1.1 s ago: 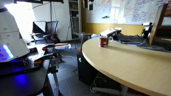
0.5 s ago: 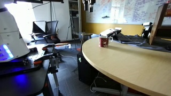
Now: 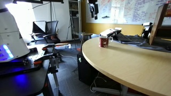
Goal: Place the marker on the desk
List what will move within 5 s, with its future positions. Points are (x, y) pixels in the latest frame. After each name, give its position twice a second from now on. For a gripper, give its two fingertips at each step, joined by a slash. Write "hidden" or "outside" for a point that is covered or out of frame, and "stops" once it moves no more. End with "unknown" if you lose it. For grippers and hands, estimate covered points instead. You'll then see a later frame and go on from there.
black and grey marker: (106, 39) (106, 39) (106, 39) (106, 39) (106, 39) (106, 39) (107, 33) (104, 32) (100, 37) (95, 45) (91, 46)
gripper: (97, 19)/(93, 17) (101, 29)/(98, 27) (105, 33)/(103, 32) (106, 36)/(104, 35) (106, 37)/(105, 36) (106, 39)/(106, 38) (108, 33)/(108, 33) (107, 24)/(106, 24) (101, 40)/(101, 40) (97, 44)/(96, 44) (92, 45)/(90, 44)

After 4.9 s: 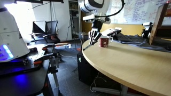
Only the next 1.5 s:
black and grey marker: (90, 46) (92, 46) (95, 52) (95, 52)
gripper: (92, 45)/(91, 45) (94, 44)/(92, 44) (99, 41)/(91, 40) (103, 22)/(93, 20)

